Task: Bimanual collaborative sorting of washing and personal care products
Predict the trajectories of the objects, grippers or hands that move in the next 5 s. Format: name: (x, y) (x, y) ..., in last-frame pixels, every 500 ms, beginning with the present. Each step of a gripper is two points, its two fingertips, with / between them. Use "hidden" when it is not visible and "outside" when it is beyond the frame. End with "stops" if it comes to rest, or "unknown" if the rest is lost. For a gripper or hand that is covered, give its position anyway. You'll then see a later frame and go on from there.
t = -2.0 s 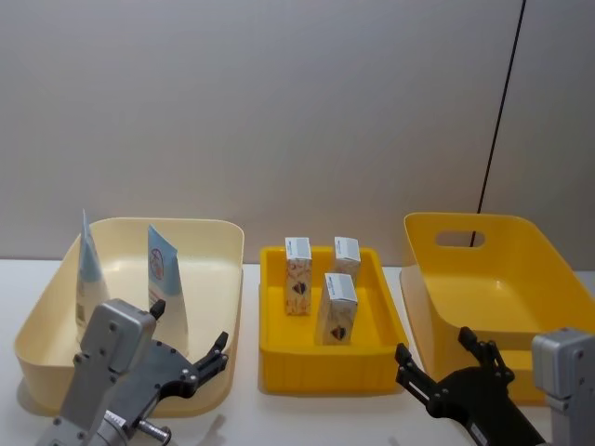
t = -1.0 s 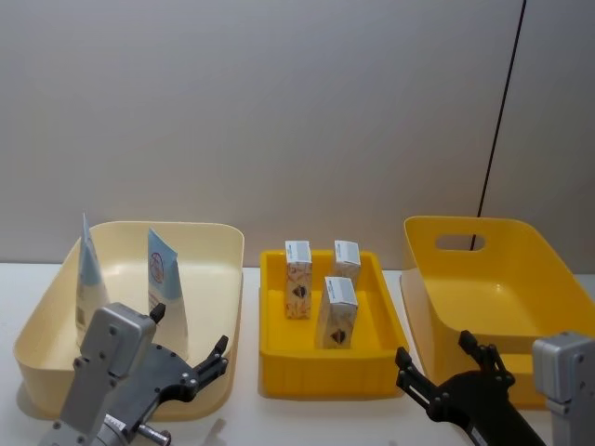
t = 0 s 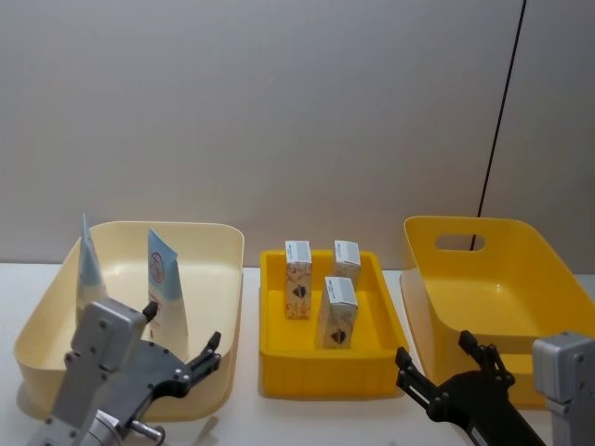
blue and white cream tube: (167, 300) (167, 300) (167, 300) (168, 300) (169, 299) (174, 297) (181, 294) (184, 285) (187, 246) (205, 209) (248, 200)
left gripper: (153, 305)/(217, 335) (132, 285)/(195, 307) (119, 268)/(182, 284) (144, 265)/(202, 280) (152, 265)/(210, 279) (161, 266)/(207, 276) (175, 265)/(196, 272) (175, 255)/(192, 260) (174, 225)/(190, 232) (189, 191)/(206, 198) (229, 181)/(248, 189)

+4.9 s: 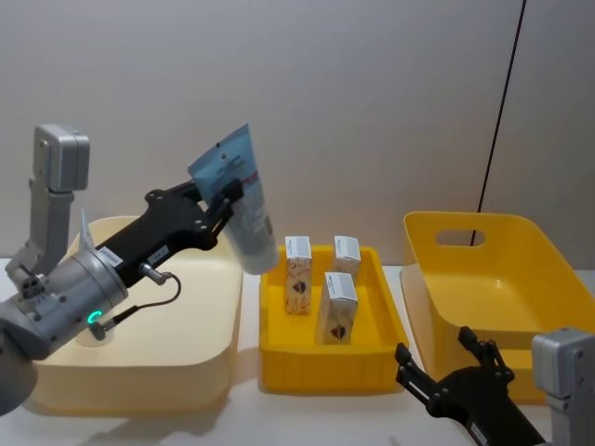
blue and white cream tube: (238, 198) (286, 207) (324, 214) (334, 215) (339, 216) (340, 216) (340, 216) (339, 216) stops
left gripper: (219, 179)/(238, 187) (266, 187)/(286, 195) (301, 192)/(322, 200) (311, 193)/(332, 201) (317, 193)/(338, 202) (318, 193)/(339, 202) (318, 193)/(339, 201) (318, 193)/(338, 201) (318, 193)/(339, 201) (318, 193)/(339, 202) (314, 190)/(345, 205)
right gripper: (401, 347)/(464, 330) (399, 350)/(463, 333) (390, 342)/(454, 324) (368, 307)/(434, 290) (366, 276)/(437, 261) (359, 266)/(433, 251) (346, 261)/(421, 244) (333, 256)/(407, 237) (317, 253)/(390, 231) (316, 248)/(376, 230) (318, 246)/(371, 233)

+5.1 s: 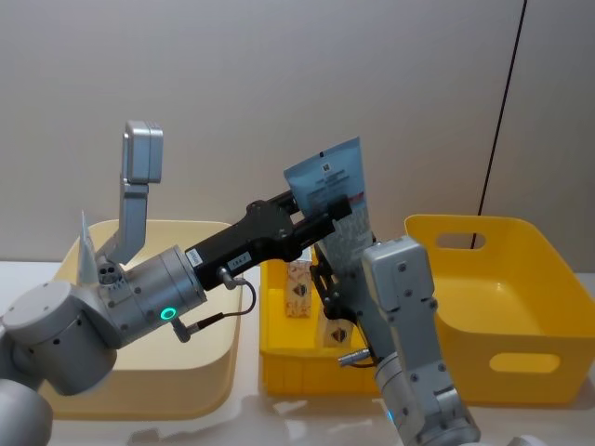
blue and white cream tube: (335, 217) (372, 216) (449, 203) (520, 205) (549, 223) (555, 246) hidden (530, 316) stops
left gripper: (313, 189)/(347, 205) (315, 186)/(352, 210) (316, 185)/(354, 212) (316, 185)/(354, 212) (316, 185)/(354, 212) (316, 185)/(354, 212) (316, 185)/(354, 212) (316, 185)/(354, 212) (314, 188)/(353, 215) (300, 209)/(341, 236) (268, 243)/(316, 271)
right gripper: (318, 246)/(370, 234) (354, 244)/(405, 234) (428, 230)/(475, 227) (497, 226)/(541, 229) (523, 242)/(566, 243) (514, 253)/(573, 253) (504, 256)/(576, 260) (502, 255)/(575, 258) (494, 239)/(566, 244) (480, 226)/(549, 232) (456, 256)/(525, 256)

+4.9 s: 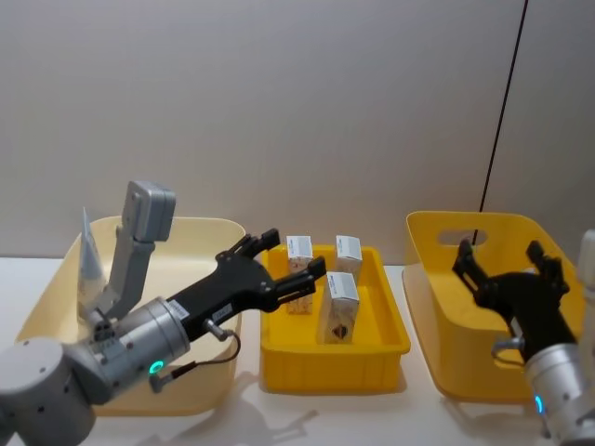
small patterned carton: (337, 312) (337, 312) (337, 312) (337, 312) (337, 312) (337, 312) (337, 312) (337, 312) (337, 312) (330, 312) (326, 308)
left gripper: (275, 237)/(322, 265) (239, 267)/(291, 296) (202, 288)/(259, 319) (168, 302)/(230, 334) (163, 307)/(226, 339) stops
right gripper: (465, 243)/(534, 245) (423, 307)/(489, 297) (402, 348)/(465, 331) (401, 348)/(465, 332) (386, 341)/(447, 321) (362, 323)/(421, 304) (342, 307)/(398, 291) (326, 304)/(381, 290) (312, 308)/(366, 295) (309, 307)/(352, 299) (312, 302)/(348, 295)

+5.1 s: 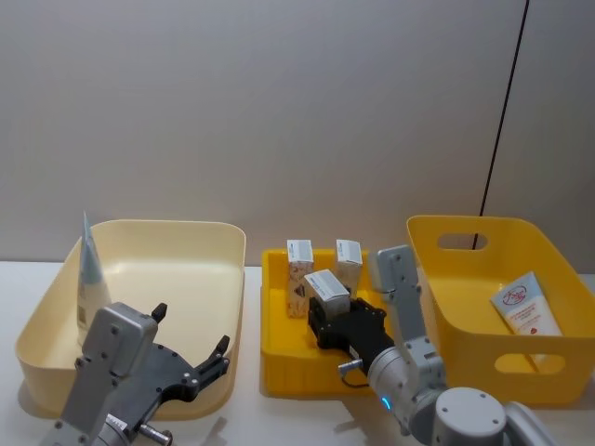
small patterned carton: (326, 307) (342, 268) (410, 219) (477, 234) (506, 261) (507, 278) (473, 314) (461, 326) stops
right gripper: (313, 301)/(349, 294) (329, 258)/(364, 252) (394, 207)/(432, 204) (464, 221)/(502, 221) (492, 246)/(529, 248) (490, 263)/(527, 264) (475, 270)/(521, 271) (463, 273)/(529, 274) (463, 257)/(530, 258) (464, 236)/(530, 237) (463, 229)/(530, 228)

